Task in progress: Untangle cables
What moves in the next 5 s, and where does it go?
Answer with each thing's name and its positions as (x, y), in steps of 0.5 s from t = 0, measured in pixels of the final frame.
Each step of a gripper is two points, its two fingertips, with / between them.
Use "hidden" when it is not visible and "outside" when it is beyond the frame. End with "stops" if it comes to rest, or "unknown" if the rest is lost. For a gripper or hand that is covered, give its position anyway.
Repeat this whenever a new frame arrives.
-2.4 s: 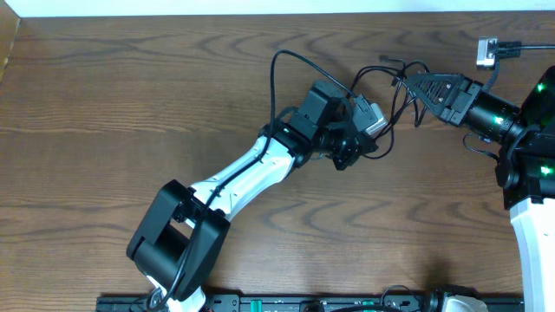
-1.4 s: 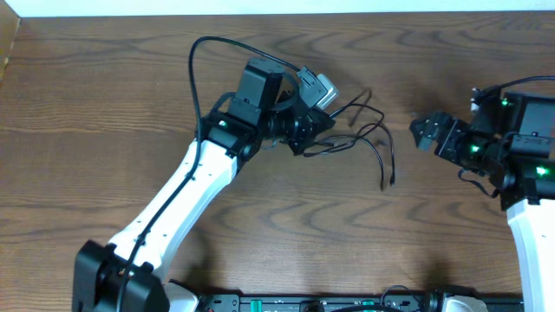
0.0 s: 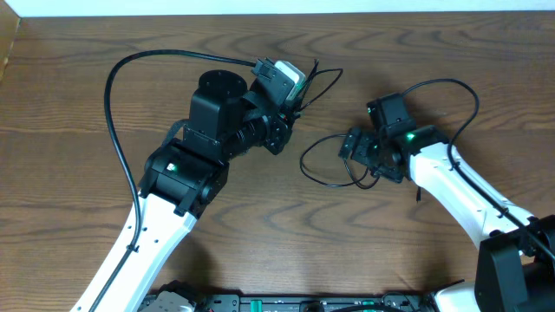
thin black cable: (349, 165) (346, 165) (343, 165) (348, 159) (356, 151) (384, 124) (430, 98) (509, 93) (543, 104) hidden (550, 148)
black USB cable: (310, 94) (302, 96) (291, 99) (282, 106) (273, 114) (277, 143) (281, 166) stops
robot's left gripper: (297, 97)/(299, 98) (277, 99)/(279, 101) (276, 103)/(277, 104) (274, 104)/(275, 106) (270, 107)/(272, 108) (271, 116)/(274, 118) (270, 119)/(274, 121) (282, 124)/(289, 128) (304, 136)/(311, 141) (321, 139)/(328, 145) (321, 139)/(329, 145)
robot's right gripper: (342, 149)/(378, 167) (337, 158)/(373, 177) (337, 164)/(369, 181) (348, 164)/(348, 164) (364, 139)/(364, 139) (383, 101)/(383, 101) (449, 71)/(449, 71) (553, 64)/(553, 64) outside outside outside

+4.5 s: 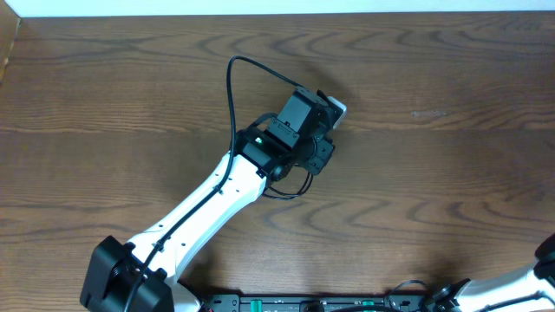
robot's left gripper: (321, 139)/(328, 145) (321, 139)/(329, 145) (321, 139)/(329, 145) (323, 140)/(330, 146) (320, 138)/(329, 145) (266, 111)/(277, 115) (228, 108)/(239, 110) (215, 116)/(227, 116) (228, 127)/(241, 130) (242, 132)/(254, 136) (248, 138)/(259, 142)
robot's right gripper: outside outside outside outside outside (479, 82)/(527, 101) (388, 104)/(432, 103) (331, 131)/(367, 118) (300, 152)/(332, 139) (297, 157)/(329, 146) (296, 156)/(327, 147)

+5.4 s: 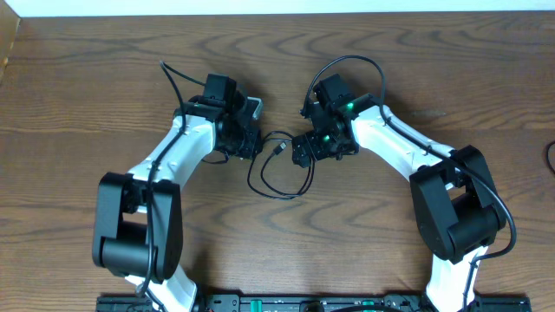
black USB cable: (281, 166) (280, 165) (279, 164) (279, 164) (275, 165) (267, 168) (267, 169) (281, 175) (302, 185) (310, 191) (309, 188)
robot's left gripper: (251, 145)/(261, 149) (243, 143)/(254, 146) (234, 138)/(245, 140) (237, 140)/(248, 142) (252, 144)/(263, 146) (257, 146)/(267, 148) (257, 150)/(268, 152) (261, 154)/(271, 156) (289, 169)/(298, 172) (287, 161)/(297, 164) (285, 140)/(296, 144)
robot's right gripper: (294, 159)/(326, 150) (296, 162)/(327, 153) (296, 163)/(327, 154) (298, 166)/(321, 160) (295, 167)/(314, 162) (296, 171)/(296, 170) (296, 170)/(296, 170) (317, 154)/(322, 154) (316, 156)/(329, 154) (319, 163)/(331, 162) (314, 169)/(327, 166)

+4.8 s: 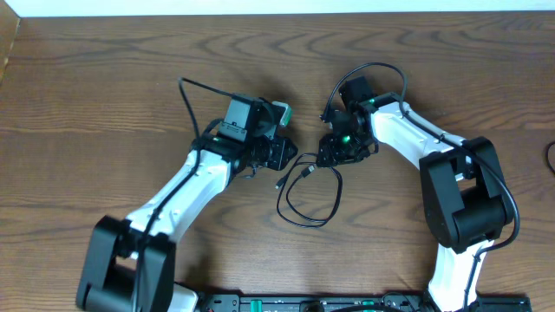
black USB cable: (310, 191) (308, 184) (307, 177) (338, 154) (356, 141) (371, 133) (392, 122) (408, 124) (429, 131) (441, 124) (456, 127)
robot's left gripper: (285, 146)/(296, 150) (282, 135)/(293, 141) (280, 140)/(291, 145) (278, 143)/(290, 149) (274, 145)/(286, 150) stops
robot's right gripper: (318, 164)/(331, 163) (315, 175)/(316, 175) (318, 162)/(318, 162) (381, 133)/(381, 133) (382, 132)/(382, 132) (391, 98)/(391, 98) (419, 66)/(419, 66) (458, 56)/(458, 56) (482, 55)/(482, 55) (498, 26)/(498, 26) (536, 41)/(536, 41)

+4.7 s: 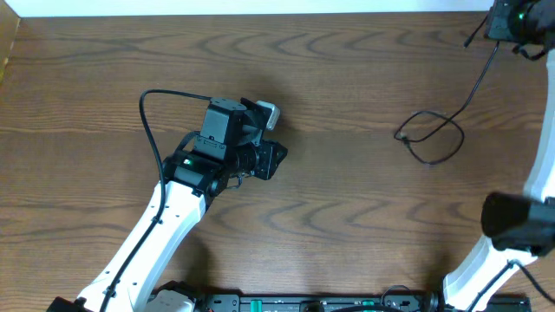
black USB cable: (444, 117) (465, 134) (514, 124) (531, 118) (532, 120) (532, 120) (532, 120) (532, 120) (533, 120) (535, 120) (541, 123)
robot's left gripper: (274, 147)/(286, 152) (274, 146)/(286, 151) (275, 141)/(287, 146) (287, 148)/(299, 154) (288, 148)/(300, 154) (288, 148)/(300, 154) (289, 146)/(300, 153) stops
robot's right gripper: (502, 22)/(502, 22) outside outside outside outside outside (523, 119)/(540, 128) (518, 129)/(535, 137) (534, 130)/(553, 137) outside outside

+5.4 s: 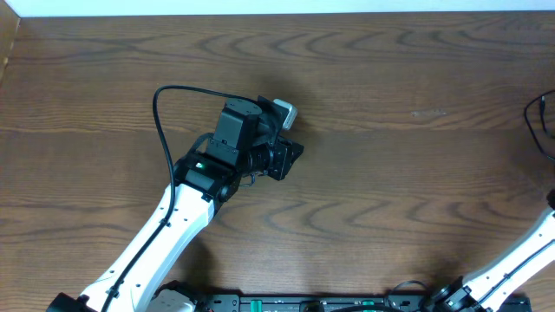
robot's left gripper: (290, 142)/(302, 149) (290, 142)/(302, 149) (269, 131)/(284, 137) (207, 113)/(227, 115) (196, 121)/(217, 122) (190, 120)/(212, 123) (187, 122)/(209, 124) (187, 125)/(209, 127) stops
robot's right gripper: outside outside outside outside (467, 55)/(501, 61) (427, 87)/(456, 89) (433, 98)/(465, 101) (436, 104)/(466, 107) (435, 110)/(464, 113) (443, 109)/(474, 113) (432, 114)/(462, 116)

